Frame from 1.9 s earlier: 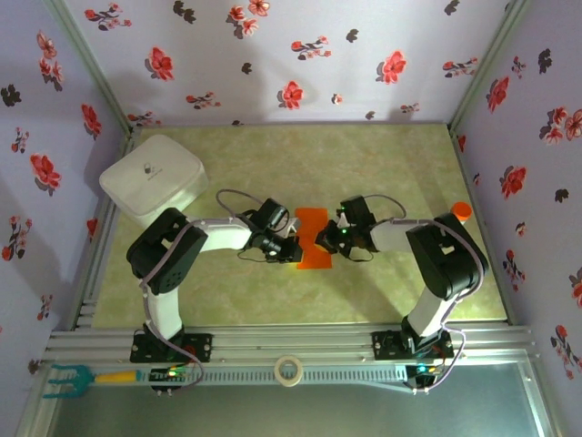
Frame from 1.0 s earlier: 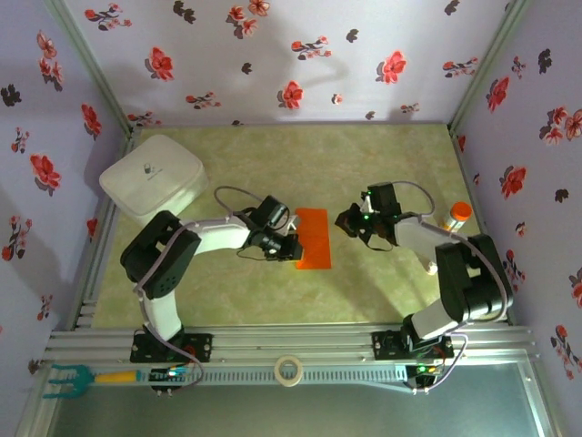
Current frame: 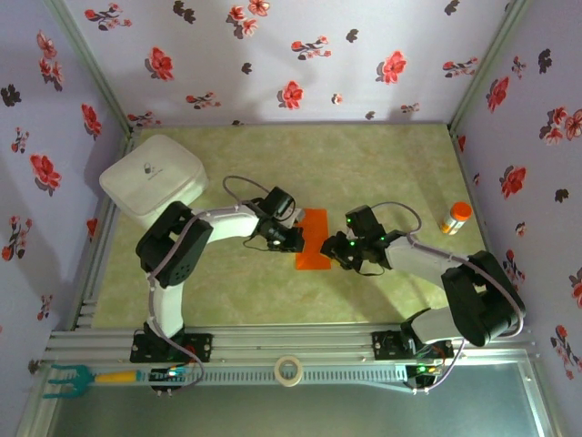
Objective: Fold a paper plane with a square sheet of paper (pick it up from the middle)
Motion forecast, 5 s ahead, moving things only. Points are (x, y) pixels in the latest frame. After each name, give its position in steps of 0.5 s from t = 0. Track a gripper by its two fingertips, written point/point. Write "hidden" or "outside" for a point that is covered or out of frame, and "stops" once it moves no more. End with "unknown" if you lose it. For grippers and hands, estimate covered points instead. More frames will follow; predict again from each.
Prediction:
orange sheet of paper: (312, 239) (312, 239) (311, 237) (311, 237) (311, 238) (312, 237) (323, 236) (339, 234) (350, 233) (344, 232) (326, 235)
robot's left gripper: (301, 251)/(302, 251) (302, 251)/(302, 251) (302, 251)/(302, 251) (302, 251)/(302, 251) (301, 251)/(302, 251) (299, 249)/(303, 249) (291, 229)/(297, 230) (268, 216)/(279, 217) (227, 222)/(259, 224) (203, 224)/(234, 218) (196, 227)/(228, 219)
robot's right gripper: (323, 253)/(331, 259) (321, 259)/(329, 265) (313, 247)/(323, 255) (318, 237)/(325, 244) (321, 236)/(324, 238) (322, 236)/(323, 236) (334, 229)/(334, 229) (341, 227)/(341, 227) (354, 219)/(354, 219) (347, 214)/(347, 214) (321, 228)/(321, 228)

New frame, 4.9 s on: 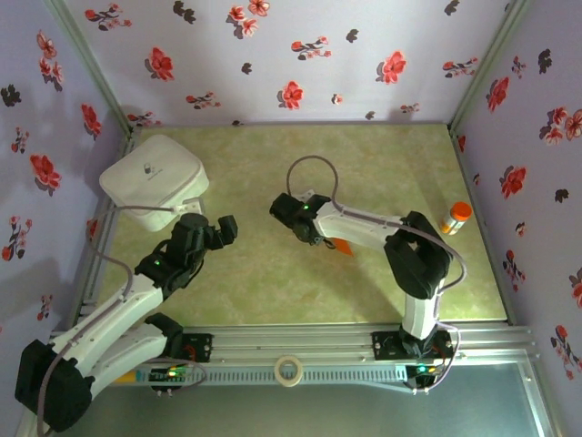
orange sheet of paper: (329, 234) (313, 239) stops
robot's left gripper: (196, 226)/(228, 218) (208, 223)/(234, 218) (245, 227)/(255, 225) (268, 230)/(278, 228) (275, 234)/(286, 231) (284, 237)/(295, 234) (287, 240)/(298, 236) (293, 240)/(302, 236) (296, 240)/(303, 237) (300, 238)/(307, 235) (302, 238)/(302, 238)
robot's right gripper: (329, 223)/(329, 223) (291, 239)/(301, 235) (327, 229)/(330, 231) (319, 234)/(320, 235) (318, 236)/(319, 237) (325, 240)/(326, 240) stops

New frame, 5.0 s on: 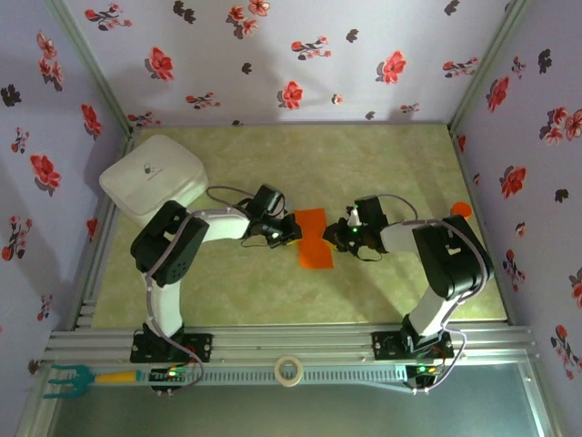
orange sheet of paper: (313, 239) (305, 239) (301, 239) stops
robot's left gripper: (302, 238)/(302, 238) (294, 237)/(295, 236) (291, 237)/(291, 237) stops
robot's right gripper: (323, 238)/(326, 241) (328, 229)/(334, 233) (317, 236)/(330, 235) (293, 274)/(303, 261) (286, 273)/(296, 258) (286, 269)/(294, 258) (292, 263)/(295, 258) (293, 261)/(294, 259) (294, 260)/(295, 260) (291, 265)/(300, 254) (294, 264)/(299, 257)

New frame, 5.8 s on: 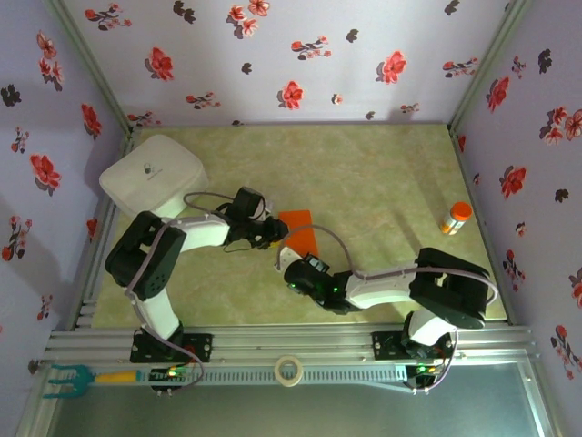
robot's left gripper: (283, 240)/(289, 236) (264, 221)/(277, 216) (272, 222)/(280, 219) (290, 226)/(294, 224) (294, 236)/(297, 234) stops

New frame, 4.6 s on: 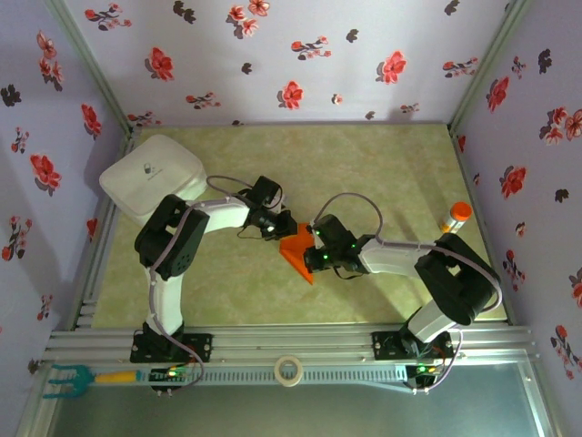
robot's left gripper: (294, 236)/(297, 235) (294, 236)/(297, 235) (294, 236)/(297, 235) (289, 229)/(296, 227) (288, 238)/(288, 237) (297, 243)/(297, 243) (298, 251)/(298, 251) (296, 255)/(296, 255) stops
robot's right gripper: (307, 260)/(308, 260) (308, 260)/(308, 260) (307, 260)/(308, 260) (307, 260)/(308, 260) (308, 257)/(308, 257) (307, 257)/(308, 257) (307, 257)/(308, 257) (307, 257)/(308, 257) (306, 248)/(319, 248) (297, 261)/(297, 261) (292, 266)/(292, 266)

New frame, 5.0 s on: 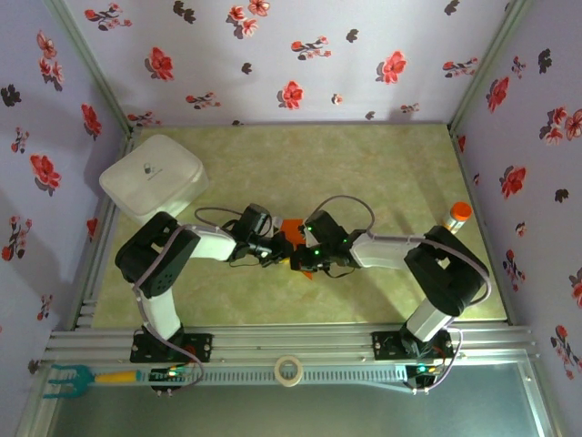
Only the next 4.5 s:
robot's left gripper: (295, 256)/(296, 255) (295, 256)/(296, 256) (295, 256)/(296, 256) (296, 255)/(296, 255) (296, 255)/(296, 255) (296, 255)/(296, 255) (297, 253)/(297, 253) (295, 257)/(295, 257) (284, 248)/(284, 248) (276, 240)/(276, 239)
robot's right gripper: (292, 266)/(292, 266) (295, 270)/(295, 270) (297, 270)/(297, 270) (306, 278)/(307, 278) (303, 265)/(304, 265) (300, 265)/(300, 265) (303, 270)/(303, 270) stops

